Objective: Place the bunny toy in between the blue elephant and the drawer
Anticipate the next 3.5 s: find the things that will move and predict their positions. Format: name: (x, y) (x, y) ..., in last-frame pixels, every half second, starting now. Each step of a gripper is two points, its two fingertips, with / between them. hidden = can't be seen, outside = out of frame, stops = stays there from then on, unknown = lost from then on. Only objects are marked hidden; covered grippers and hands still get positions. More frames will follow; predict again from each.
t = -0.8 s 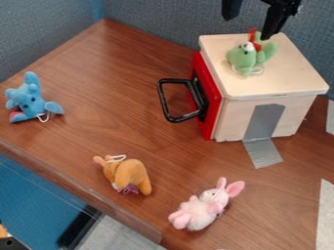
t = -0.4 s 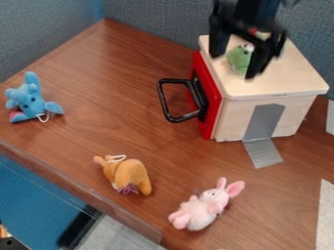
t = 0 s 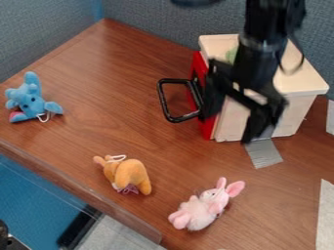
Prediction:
pink plush bunny: (206, 207) (206, 207) (206, 207) (205, 208) (221, 178) (194, 111) (123, 87) (99, 98)
black robot gripper: (205, 117)/(245, 143) (204, 158)/(241, 190) (198, 189)/(233, 224) (186, 203)/(222, 234) (205, 174)/(232, 195) (183, 108)/(203, 123) (113, 87)/(131, 97) (89, 99)/(107, 108)

